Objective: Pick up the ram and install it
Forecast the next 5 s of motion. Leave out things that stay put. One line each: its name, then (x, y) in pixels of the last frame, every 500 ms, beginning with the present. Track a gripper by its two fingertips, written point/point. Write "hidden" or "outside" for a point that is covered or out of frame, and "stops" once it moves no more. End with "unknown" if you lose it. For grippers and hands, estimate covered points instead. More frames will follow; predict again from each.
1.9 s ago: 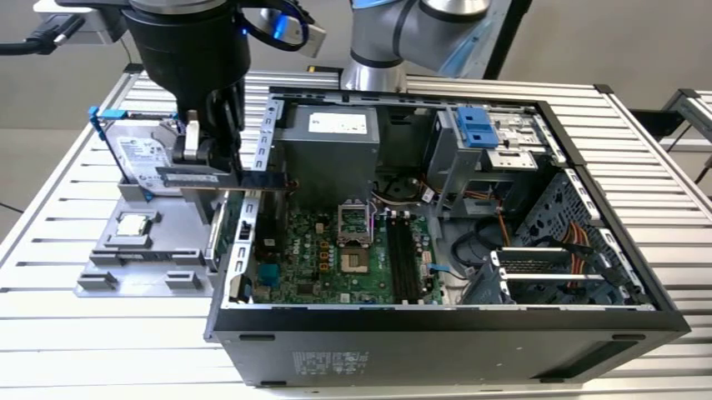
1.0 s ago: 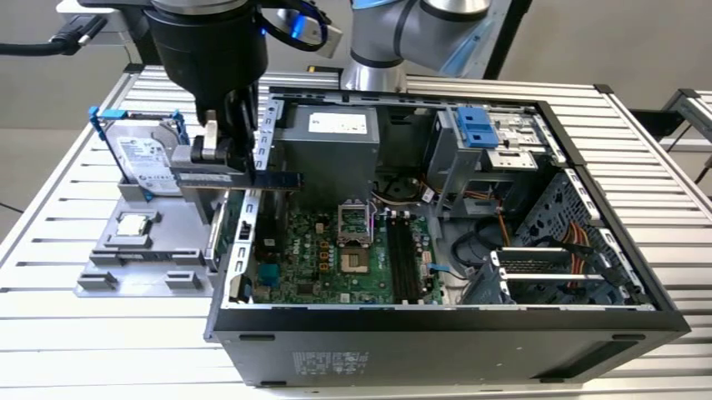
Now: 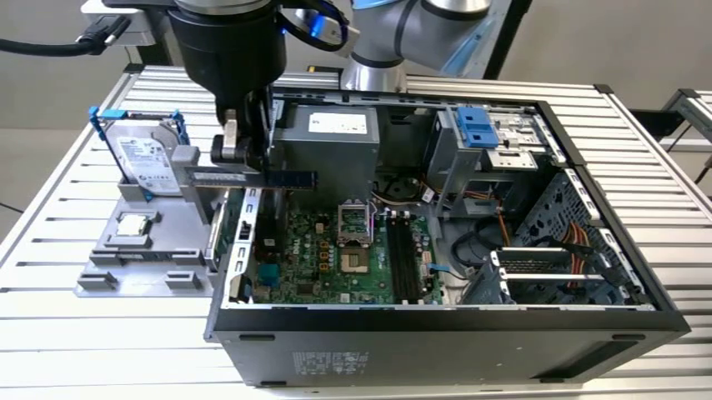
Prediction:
RAM stick: (251, 178) (258, 178) (266, 178) (273, 177) (280, 176) (287, 176) (295, 176) (302, 175) (309, 174) (316, 174) (322, 174)
gripper: (261, 179)/(261, 179) (267, 179)/(267, 179) (274, 178)/(274, 178) (281, 178)/(281, 178) (288, 177)/(288, 177) (295, 177)/(295, 177) (303, 177)/(303, 177) (311, 177)/(311, 177) (318, 176)/(318, 176) (325, 176)/(325, 176) (332, 176)/(332, 176)

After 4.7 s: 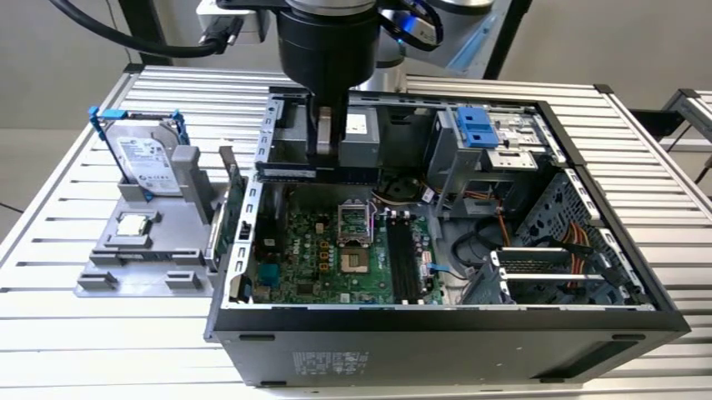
RAM stick: (318, 174) (325, 174) (332, 173) (338, 173) (345, 172) (352, 172) (358, 172) (365, 172) (372, 172) (378, 172) (384, 171)
gripper: (328, 176)/(328, 176) (335, 176)/(335, 176) (342, 175)/(342, 175) (348, 175)/(348, 175) (354, 175)/(354, 175) (361, 175)/(361, 175) (367, 174)/(367, 174) (374, 174)/(374, 174) (380, 174)/(380, 174) (386, 174)/(386, 174) (392, 174)/(392, 174)

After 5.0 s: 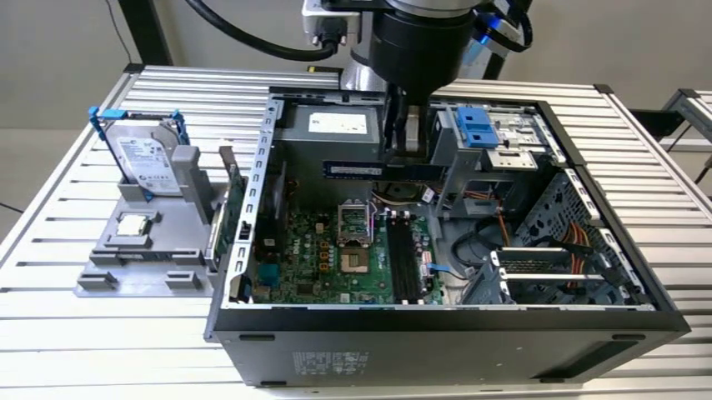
RAM stick: (384, 171) (390, 171) (396, 171) (402, 171) (407, 171) (411, 171) (414, 171) stops
gripper: (392, 174)/(392, 174) (397, 173)/(397, 173) (403, 173)/(403, 173) (408, 173)/(408, 173) (414, 173)/(414, 173) (418, 173)/(418, 173) (421, 173)/(421, 173) stops

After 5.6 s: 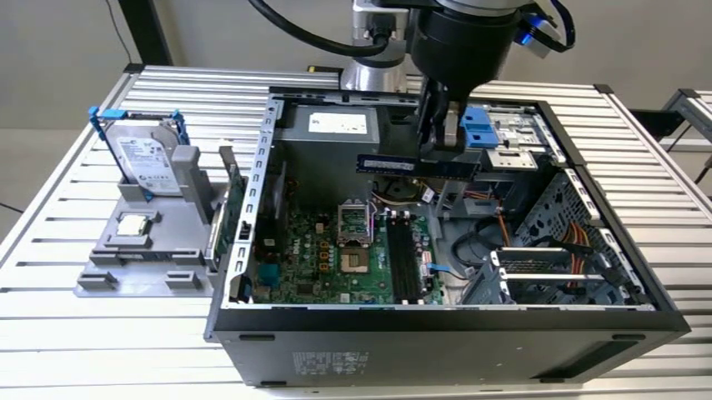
RAM stick: (416, 168) (415, 161) (414, 155) (413, 150) (413, 147) (416, 146) (420, 144) (425, 143) (430, 142) (434, 141) (437, 141)
gripper: (423, 170)/(423, 170) (421, 163)/(421, 163) (420, 157)/(420, 157) (419, 152)/(419, 152) (419, 149)/(419, 149) (421, 148)/(421, 148) (425, 147)/(425, 147) (430, 145)/(430, 145) (435, 143)/(435, 143) (440, 143)/(440, 143) (442, 143)/(442, 143)

